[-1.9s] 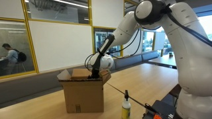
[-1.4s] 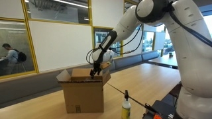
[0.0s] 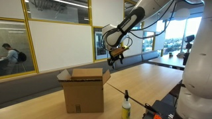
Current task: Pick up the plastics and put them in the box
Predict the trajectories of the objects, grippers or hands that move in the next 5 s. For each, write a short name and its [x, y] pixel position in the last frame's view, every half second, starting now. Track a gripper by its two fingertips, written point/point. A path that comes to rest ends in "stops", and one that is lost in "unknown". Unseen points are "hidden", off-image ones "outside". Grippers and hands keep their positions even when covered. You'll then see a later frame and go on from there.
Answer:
gripper: [122, 64]/[114, 68] [128, 72]/[119, 75] [131, 81]/[121, 83] [130, 88]/[120, 88] [129, 93]/[119, 93] [127, 94]/[117, 94] [129, 96]/[118, 96] [130, 96]/[120, 96] [130, 97]/[120, 97] [127, 98]/[123, 98] [128, 97]/[124, 97]

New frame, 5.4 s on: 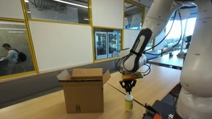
spray bottle with yellow label: [129, 100] [129, 89] [125, 78] [121, 67] [114, 61] [107, 58] [100, 59] [96, 63] [96, 71] [98, 79] hidden
open cardboard box: [84, 91] [84, 91] [84, 91] [84, 91] [84, 91] [84, 91] [84, 91] [84, 91] [84, 91] [84, 91] [89, 90]
gripper: [130, 91]/[127, 91] [132, 81]/[128, 82] [127, 70]/[123, 71] [122, 60]/[119, 61] [115, 53]/[112, 54] [108, 50]/[105, 51] [102, 50]/[99, 51] [97, 53]/[93, 53] [98, 63]/[95, 63] [100, 71]/[96, 72] [100, 69]/[93, 72]

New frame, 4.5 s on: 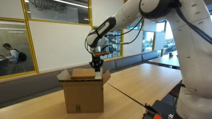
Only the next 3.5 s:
open cardboard box: [84, 91] [88, 90] stops
gripper: [100, 70]/[96, 71] [100, 69]/[93, 72] [101, 68]/[93, 71] [106, 60]/[99, 64] [121, 55]/[114, 59] [135, 58]/[127, 61] [141, 55]/[134, 56] [143, 55]/[135, 56]

